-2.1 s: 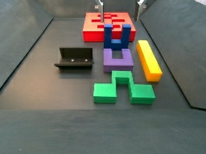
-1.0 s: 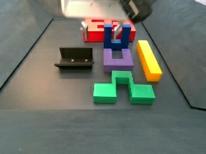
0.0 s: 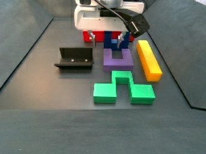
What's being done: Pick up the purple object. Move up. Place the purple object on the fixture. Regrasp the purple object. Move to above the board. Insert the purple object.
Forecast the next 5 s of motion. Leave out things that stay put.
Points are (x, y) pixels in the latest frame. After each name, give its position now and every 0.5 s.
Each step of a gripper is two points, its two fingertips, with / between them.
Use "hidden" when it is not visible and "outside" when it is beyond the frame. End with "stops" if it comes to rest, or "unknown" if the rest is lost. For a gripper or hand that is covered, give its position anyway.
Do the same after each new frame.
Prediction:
purple U-shaped block: (118, 60) (118, 60) (118, 60) (118, 60) (118, 60) (118, 60) (120, 60) (120, 60) (120, 60) (120, 58) (122, 52)
gripper: (94, 45)/(116, 46) (95, 45)/(117, 46) (98, 48)/(119, 49) (94, 50)/(115, 50) (96, 53)/(116, 54) (98, 54)/(119, 54) (103, 55)/(116, 55) (105, 56)/(114, 56) (102, 54)/(112, 54) (104, 55)/(114, 55) (104, 44)/(114, 44)

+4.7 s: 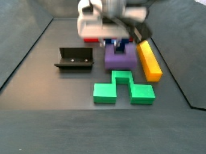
purple U-shaped block: (121, 57) (123, 49) (107, 48) (86, 44) (70, 38) (66, 32) (67, 33) (71, 39) (74, 47) (74, 49) (75, 50)
gripper: (104, 53)/(113, 53) (104, 44)/(114, 44) (90, 42)/(100, 43) (70, 41)/(81, 44) (55, 27)/(67, 30) (48, 21)/(60, 23) (50, 23)/(62, 23) (55, 28)/(66, 28) (58, 36)/(69, 36) (55, 39)/(74, 40) (52, 39)/(75, 39)

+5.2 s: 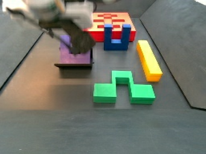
purple U-shaped block: (75, 50) (75, 50) (75, 50) (75, 50) (75, 50) (75, 50) (75, 50) (73, 49) (71, 49) (69, 49) (70, 48)
gripper: (52, 34)/(75, 35) (53, 19)/(77, 25) (44, 9)/(69, 18) (37, 6)/(63, 13) (38, 17)/(64, 20) (44, 23)/(69, 23) (50, 30)/(74, 29) (51, 33)/(75, 32) (48, 41)/(72, 41) (53, 43)/(64, 43) (54, 42)/(64, 42)

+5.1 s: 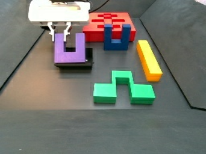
purple U-shaped block: (70, 48) (70, 37) (69, 26) hidden hidden hidden hidden hidden hidden (106, 1) (106, 4)
gripper: (54, 42)/(64, 42) (55, 41)/(66, 41) (51, 23)/(64, 23) outside outside outside outside outside outside outside outside

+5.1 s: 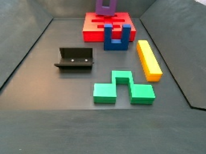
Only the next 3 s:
purple U-shaped block: (106, 5) (106, 5) (106, 5) (107, 5) (108, 7) (108, 9) (108, 11)
gripper: outside outside outside outside outside (98, 1)/(105, 2) (97, 8)/(104, 9)

